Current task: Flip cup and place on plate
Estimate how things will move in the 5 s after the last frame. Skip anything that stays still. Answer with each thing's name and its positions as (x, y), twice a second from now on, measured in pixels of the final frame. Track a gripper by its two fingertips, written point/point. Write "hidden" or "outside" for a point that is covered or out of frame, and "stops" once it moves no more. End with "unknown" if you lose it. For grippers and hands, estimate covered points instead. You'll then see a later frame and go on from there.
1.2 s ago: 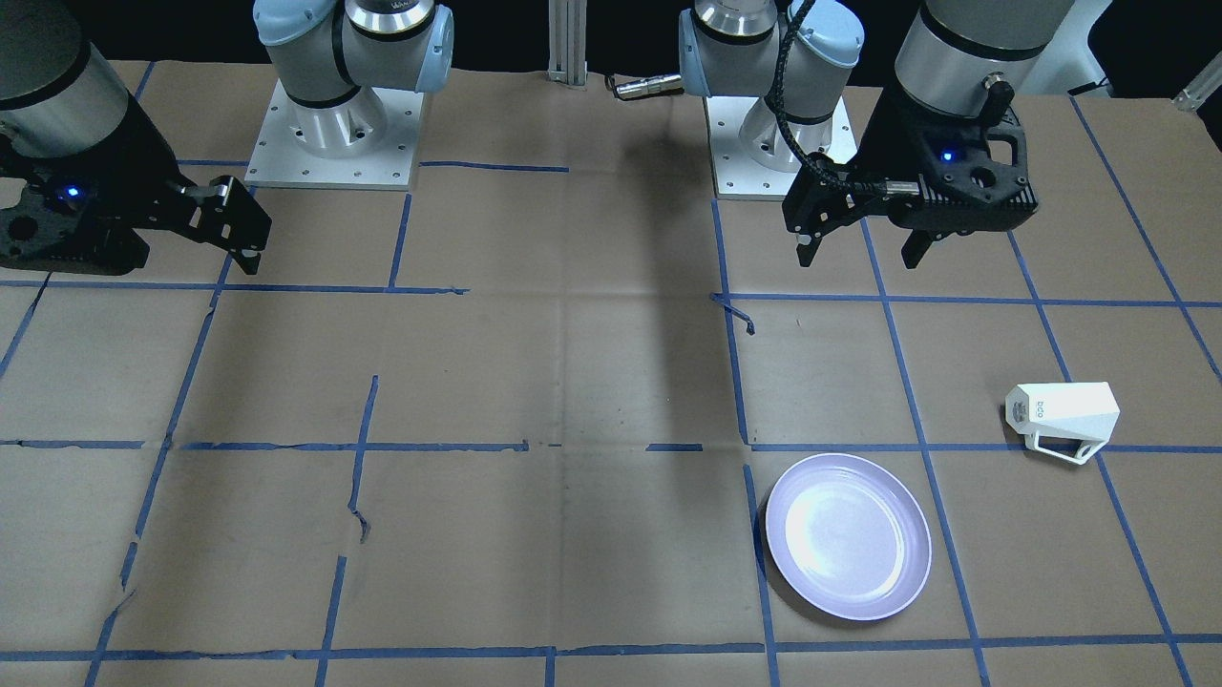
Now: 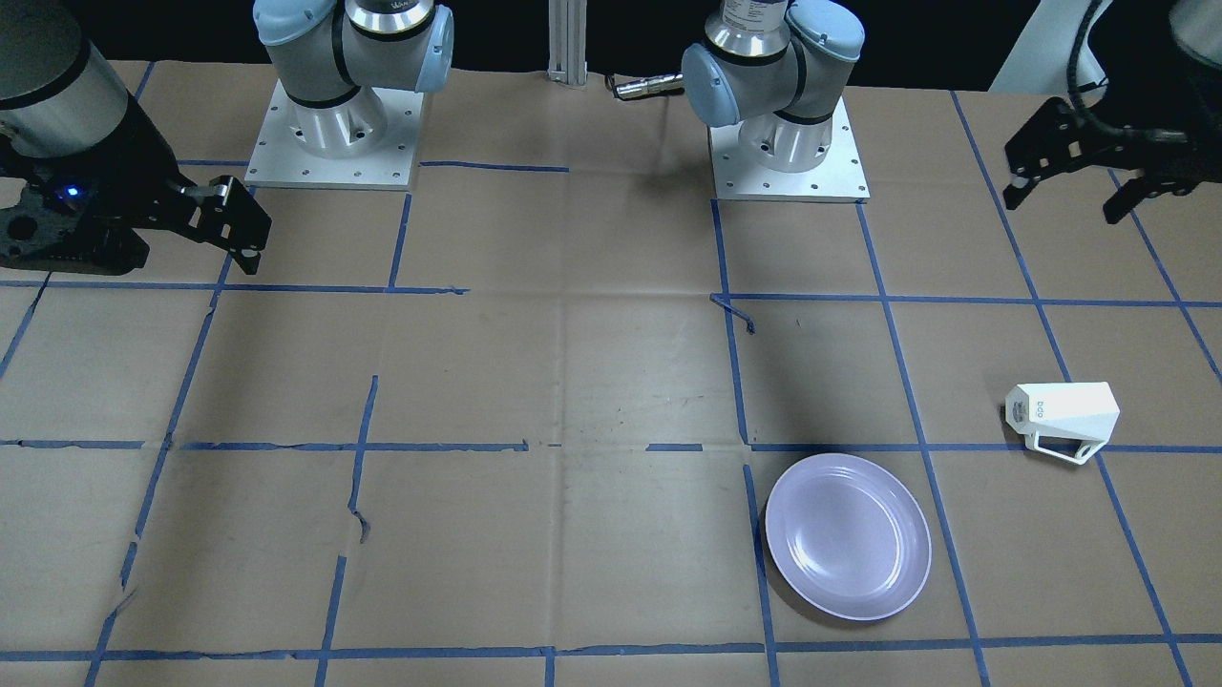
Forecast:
white faceted cup: (1062, 414) (1062, 414) (1062, 414) (1062, 414) (1062, 414) (1062, 414) (1062, 414) (1053, 409) (1046, 424) (1039, 441) (992, 467)
robot's left gripper: (1101, 220)/(1010, 208) (1220, 203)/(1138, 185) outside/(1207, 238) outside/(1204, 303) (1195, 381)/(1158, 356) (1141, 411)/(1115, 384) (1105, 408)/(1089, 383) (1083, 396)/(1078, 387) (1094, 387)/(1093, 386) (1061, 410)/(1059, 409) (966, 451)/(963, 450)

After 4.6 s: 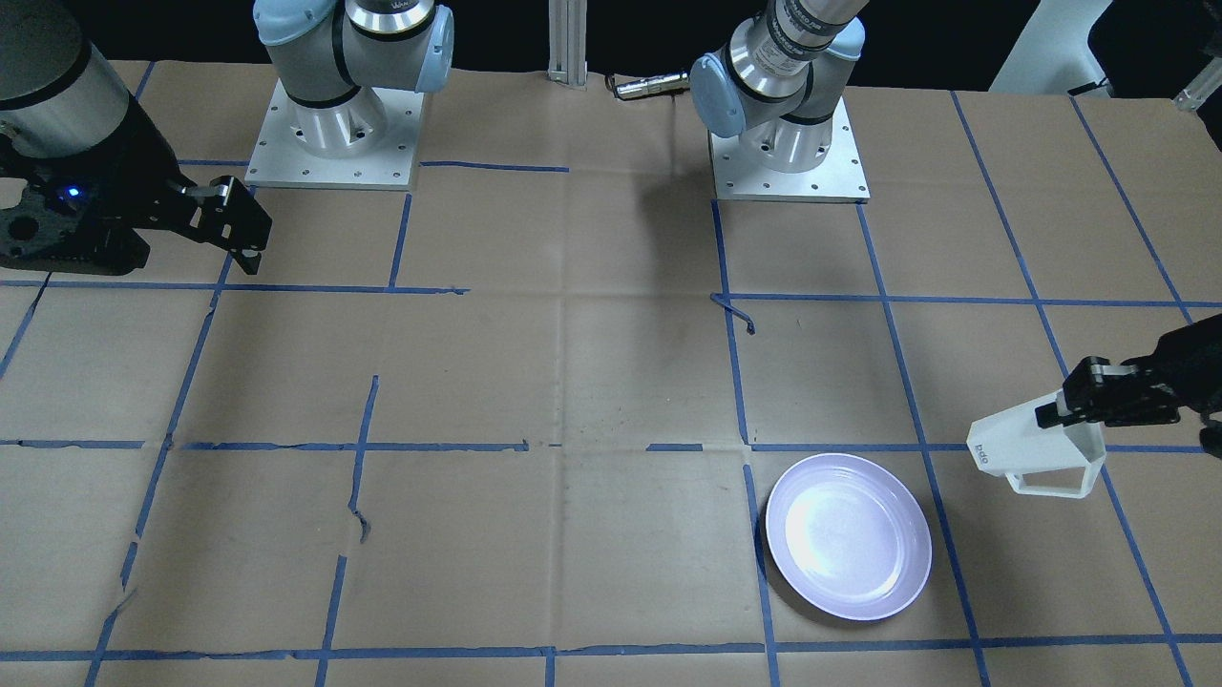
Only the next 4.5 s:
white faceted cup: (1037, 447) (974, 475) (911, 504) (857, 527) (854, 515) stops
robot's left gripper: (1040, 421)/(1037, 420) (933, 465)/(930, 464) (863, 498)/(859, 496) (839, 495)/(836, 494) (852, 494)/(817, 478) (876, 472)/(797, 454) (872, 374)/(779, 364) (881, 297)/(784, 288) (875, 284)/(780, 276) (880, 277)/(784, 269)

